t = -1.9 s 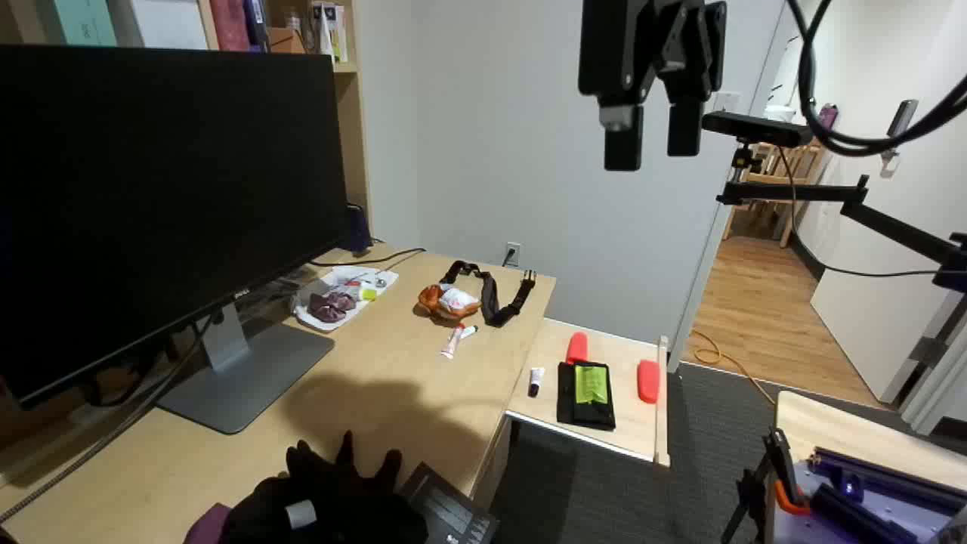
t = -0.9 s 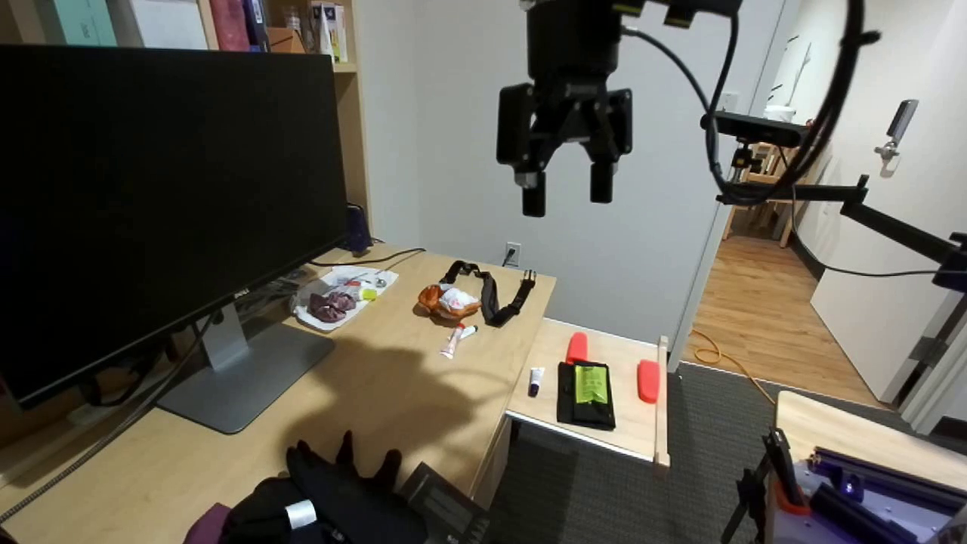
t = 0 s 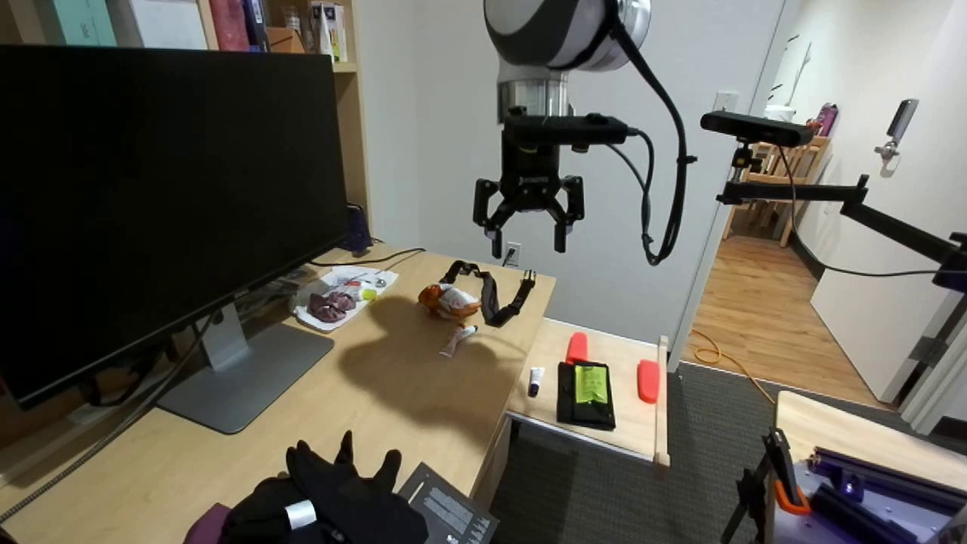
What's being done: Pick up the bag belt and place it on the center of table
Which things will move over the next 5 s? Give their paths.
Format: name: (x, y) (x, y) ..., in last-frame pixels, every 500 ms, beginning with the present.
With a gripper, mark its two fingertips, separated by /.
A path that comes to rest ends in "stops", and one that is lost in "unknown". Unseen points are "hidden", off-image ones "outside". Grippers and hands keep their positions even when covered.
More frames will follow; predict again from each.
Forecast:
gripper: (558, 251)/(501, 257) (568, 253)/(515, 249) (579, 255)/(526, 251) (570, 250)/(519, 246) (576, 270)/(533, 269) (564, 275)/(525, 276) (561, 277)/(522, 278) (557, 282)/(520, 282) (549, 289)/(513, 286) (538, 296)/(503, 291) (531, 291)/(498, 282)

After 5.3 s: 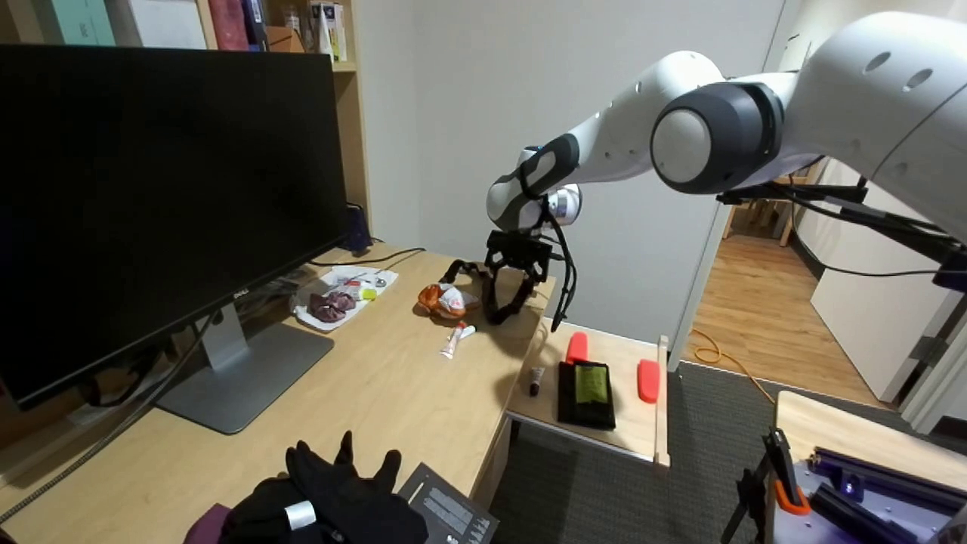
black bag belt: (491, 295) (493, 295) (496, 295) (496, 286) (484, 251) (439, 201) (370, 172) (390, 256) (394, 256) (385, 298) (403, 328)
gripper: (530, 292)/(497, 283) (519, 296)/(485, 287) (506, 299)/(485, 294) (513, 290)/(509, 289) (497, 220)/(494, 219) (449, 141)/(445, 140) (389, 94)/(384, 92) (395, 179)/(390, 178) (401, 182)/(395, 181) (387, 219)/(382, 219) (401, 266)/(397, 268)

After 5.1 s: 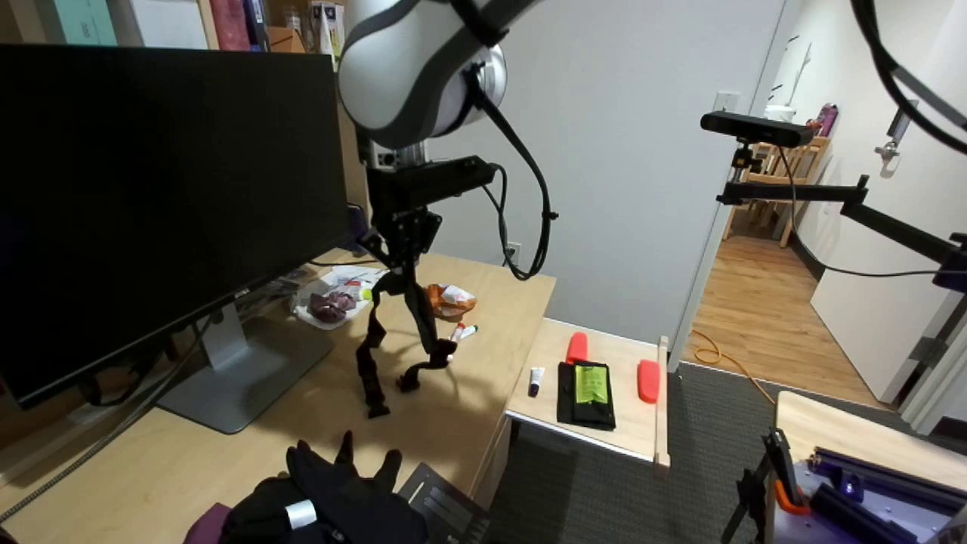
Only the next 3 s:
black bag belt: (408, 335) (415, 361) (422, 372) (429, 379) stops
gripper: (409, 281)/(404, 283) (422, 310)/(419, 313) (444, 335)/(441, 337) (456, 355)/(453, 357) (449, 345)/(435, 355) (431, 284)/(389, 300) (414, 238)/(359, 255)

